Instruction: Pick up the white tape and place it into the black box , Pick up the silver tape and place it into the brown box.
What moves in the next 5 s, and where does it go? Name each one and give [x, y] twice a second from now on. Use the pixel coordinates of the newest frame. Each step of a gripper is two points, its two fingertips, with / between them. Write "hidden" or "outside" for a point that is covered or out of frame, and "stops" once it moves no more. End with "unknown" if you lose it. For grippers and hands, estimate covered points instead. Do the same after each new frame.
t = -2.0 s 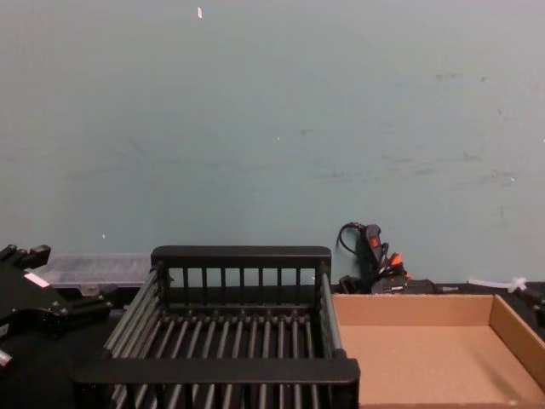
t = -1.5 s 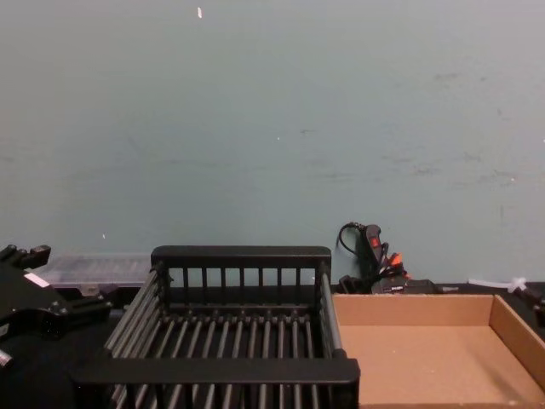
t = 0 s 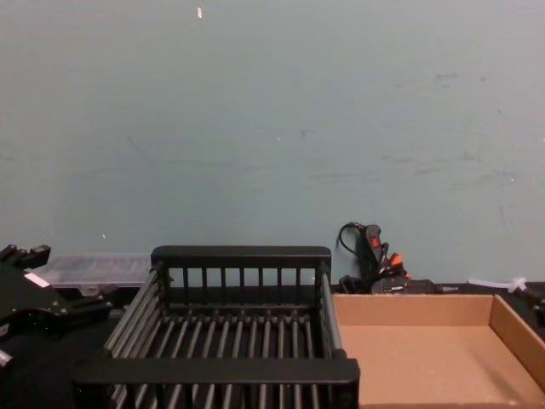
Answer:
right gripper: [517, 295]/[543, 273] [524, 297]/[543, 275] [531, 305]/[543, 282] [530, 317]/[543, 293] outside outside outside outside outside outside outside

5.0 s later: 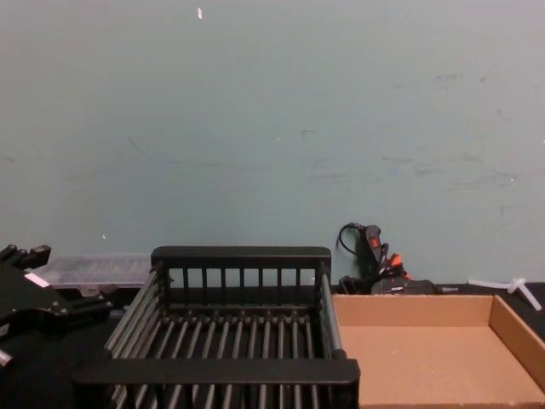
silver tape roll: hidden hidden hidden [519, 398] [486, 361] [453, 325] [427, 314] [427, 325] [438, 349] stops
right gripper: outside outside outside [533, 377]/[543, 369] [498, 341]/[511, 334] [464, 305]/[477, 298] [436, 295]/[450, 289] [435, 307]/[449, 300] [423, 308]/[457, 297] [421, 305]/[464, 291] [419, 303]/[470, 286]

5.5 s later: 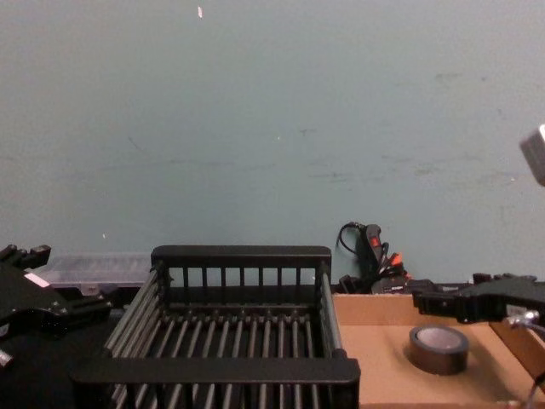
right gripper: [416, 301]/[477, 281] [427, 309]/[488, 286] [432, 360]/[492, 330] [434, 407]/[494, 372] outside outside outside outside outside outside outside

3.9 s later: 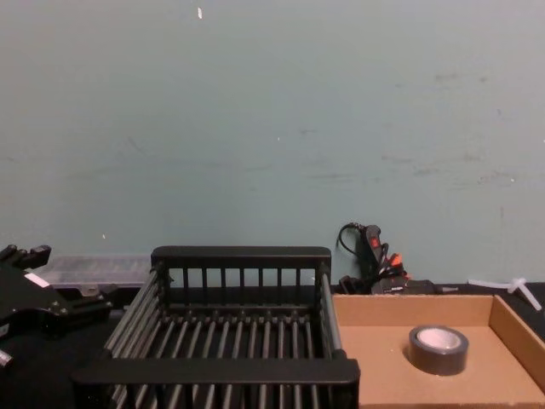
white tape roll: hidden hidden hidden hidden hidden hidden [355, 387] [322, 326] [281, 288] [272, 305] [270, 334]
right gripper: outside outside outside outside outside outside [381, 351]/[392, 339] [347, 294]/[358, 284] [307, 261]/[318, 252] [290, 263]/[306, 254] [280, 273]/[301, 262]

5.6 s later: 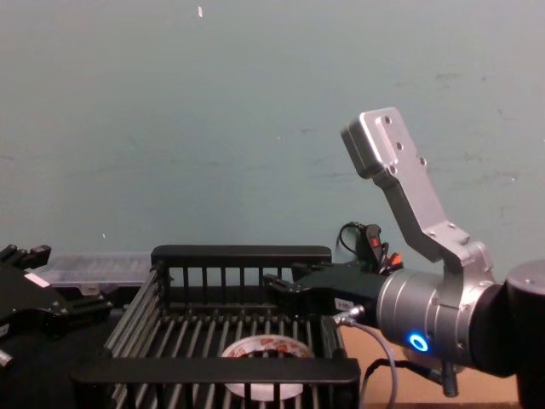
right gripper: [267, 285]/[295, 272] [254, 290]/[308, 267] [250, 292]/[312, 265] [291, 280]/[354, 255] [359, 259]/[424, 238] [427, 238]/[493, 222] [446, 274]/[512, 256] [457, 296]/[523, 277] stops

